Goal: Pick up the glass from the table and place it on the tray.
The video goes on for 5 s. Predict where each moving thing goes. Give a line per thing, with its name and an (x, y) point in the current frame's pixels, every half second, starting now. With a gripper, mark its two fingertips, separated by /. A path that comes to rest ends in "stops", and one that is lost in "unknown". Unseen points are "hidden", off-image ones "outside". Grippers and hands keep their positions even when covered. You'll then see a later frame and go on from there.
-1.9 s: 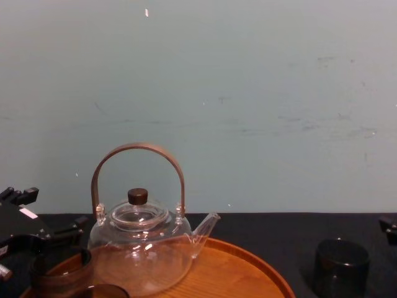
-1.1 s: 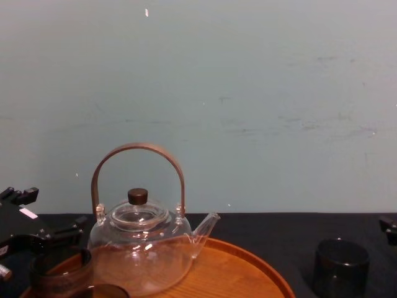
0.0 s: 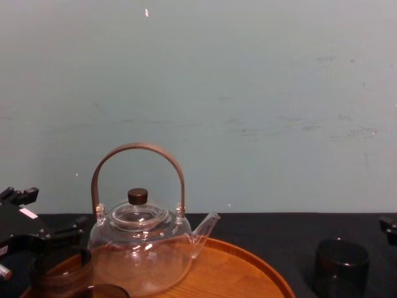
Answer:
right gripper: (382, 223)/(396, 208) (383, 222)/(396, 208) (389, 223)/(396, 209) (396, 226)/(396, 212) (381, 297)/(396, 279) outside outside outside outside outside outside

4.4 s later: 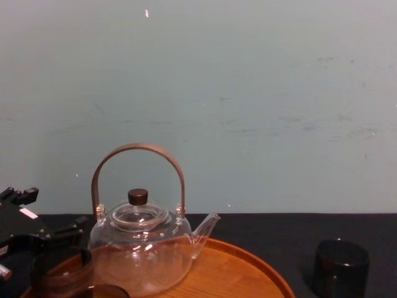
dark tinted glass: hidden hidden hidden hidden hidden (335, 295) (277, 292) (224, 291) (201, 294) (192, 295) (186, 297)
right gripper: outside outside outside outside outside (323, 297)/(347, 297) (264, 297)/(287, 293) (210, 297)/(233, 291) (185, 297)/(208, 297) (176, 297)/(200, 297) (171, 297)/(195, 297)

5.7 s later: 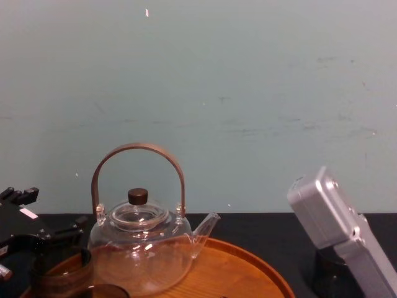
right gripper: (158, 297)/(200, 297) (155, 297)/(200, 297) (163, 297)/(205, 268) (191, 297)/(228, 233) (261, 292)/(290, 234) (356, 278)/(379, 238) outside (377, 287)/(396, 258) (375, 279)/(396, 252) (373, 268)/(396, 245) (372, 268)/(396, 245)

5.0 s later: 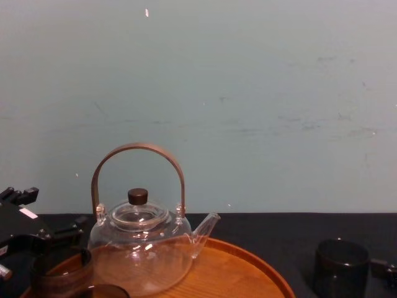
dark tinted glass: (341, 270) (341, 270) (341, 270) (340, 268) (339, 265) (340, 264) (341, 263) (341, 263) (341, 264) (332, 260) (291, 239)
right gripper: (372, 268)/(396, 245) (362, 268)/(394, 245) (344, 268)/(375, 246) (337, 268)/(364, 248) (327, 264)/(346, 246) (322, 264)/(340, 247) (323, 263)/(341, 246) (323, 263)/(341, 246) (323, 263)/(341, 246) (314, 259)/(333, 242) (273, 240)/(296, 220)

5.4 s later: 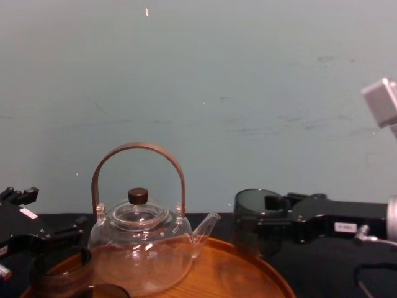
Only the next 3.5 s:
dark tinted glass: (258, 223) (245, 241) (231, 258) (228, 264) (227, 267) stops
right gripper: (241, 224)/(267, 203) (228, 243)/(253, 221) (215, 261)/(239, 239) (219, 248)/(243, 227) (227, 227)/(251, 208) (247, 207)/(271, 189) (314, 187)/(342, 172) (354, 176)/(384, 163)

